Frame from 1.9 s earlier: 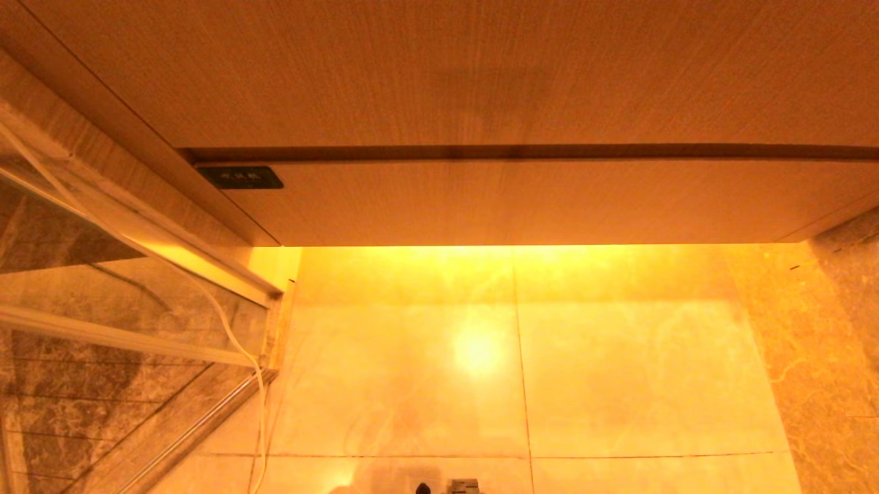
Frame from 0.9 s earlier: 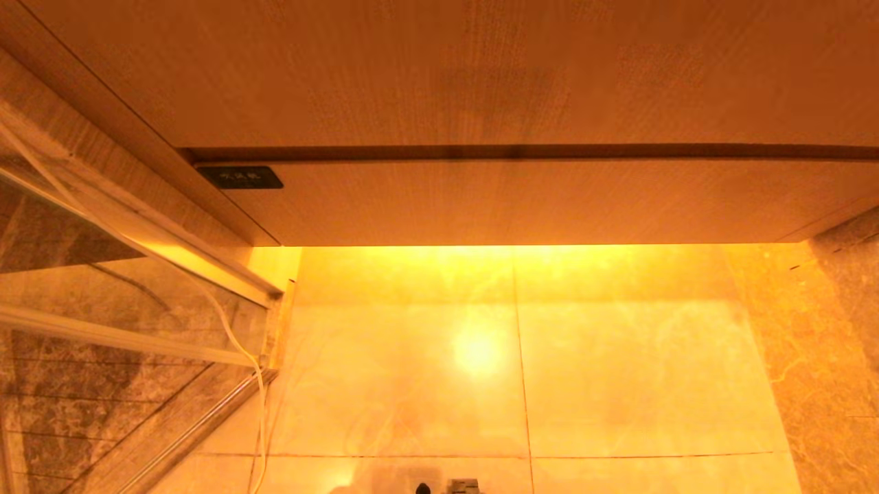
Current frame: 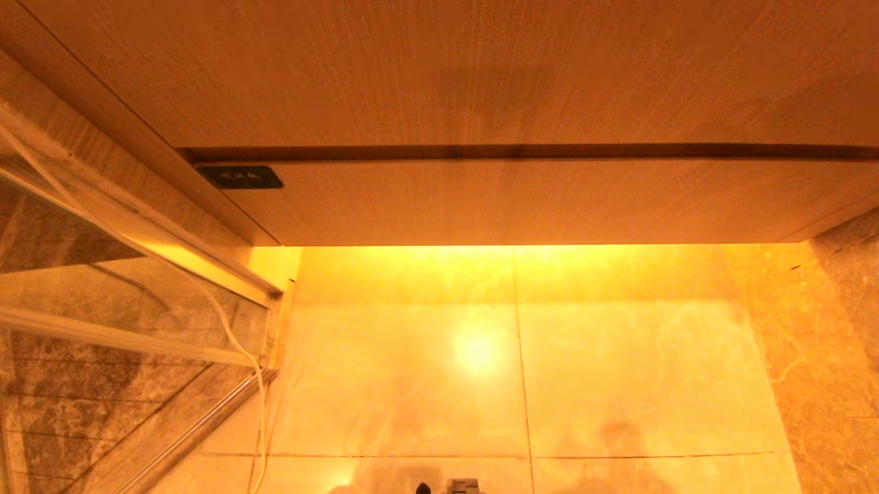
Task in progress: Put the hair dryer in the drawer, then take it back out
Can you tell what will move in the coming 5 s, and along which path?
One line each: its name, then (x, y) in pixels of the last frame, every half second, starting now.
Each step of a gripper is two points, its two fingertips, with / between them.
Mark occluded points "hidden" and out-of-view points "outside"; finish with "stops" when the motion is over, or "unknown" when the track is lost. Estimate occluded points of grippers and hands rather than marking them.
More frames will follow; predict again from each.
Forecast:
robot's right gripper: outside (768, 408)/(767, 405) (667, 276)/(668, 274) (663, 283)/(664, 281) (679, 302)/(685, 268) (683, 304)/(692, 226) (681, 293)/(694, 203) (663, 266)/(685, 176) (637, 245)/(662, 160) (628, 242)/(656, 161) (626, 223)/(660, 145)

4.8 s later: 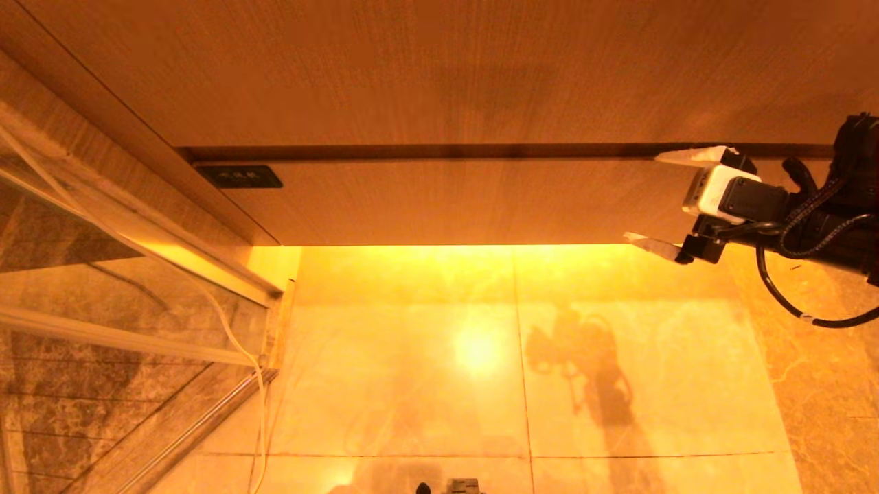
wooden drawer: (530, 200) (530, 200) (530, 200) (530, 201) (531, 206) (533, 220) (535, 242) (538, 265) (538, 294) (538, 335) (538, 341)
robot's right gripper: (628, 222)/(663, 142) (623, 219)/(657, 142) (617, 203)/(653, 128) (611, 212)/(644, 141) (608, 238)/(635, 169) (616, 269)/(636, 199) (652, 303)/(667, 229) (767, 373)/(775, 271) outside outside outside

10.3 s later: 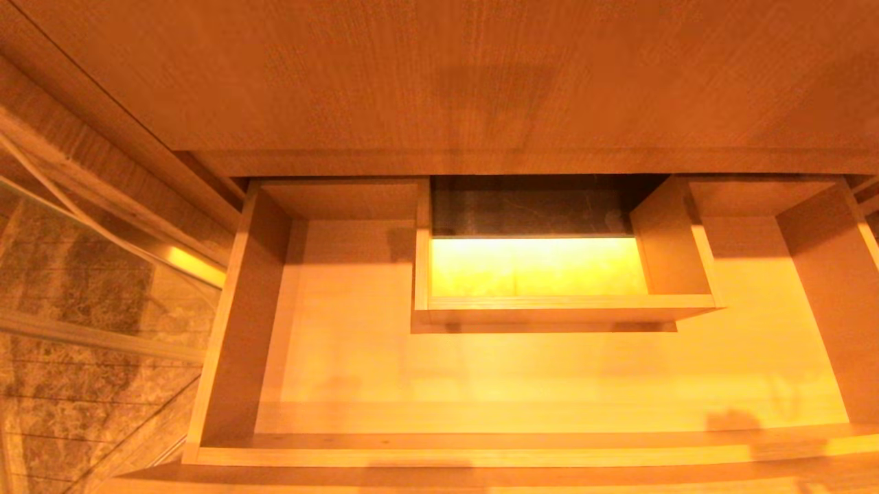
wooden drawer: (538, 346) (538, 346) (538, 346) (538, 346) (539, 350) (540, 354) (537, 357) (532, 359) (532, 360) (533, 380) (534, 389)

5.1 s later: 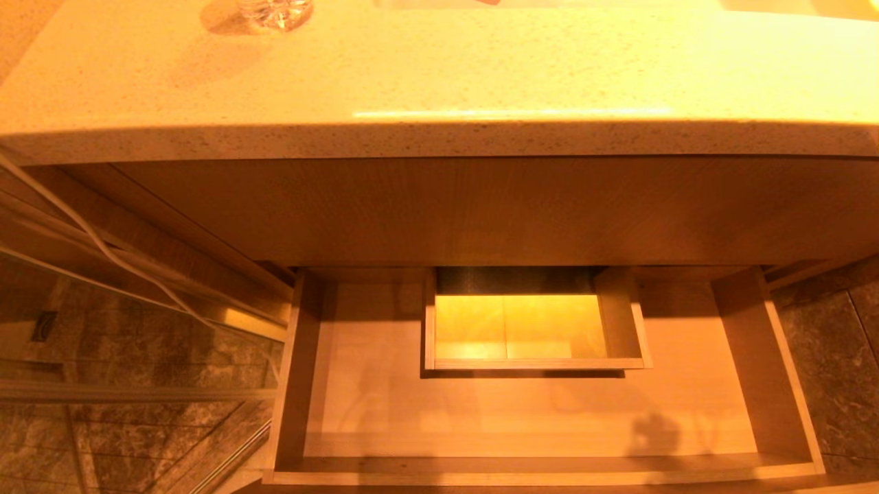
wooden drawer: (534, 391) (534, 391) (535, 398) (536, 408) stops

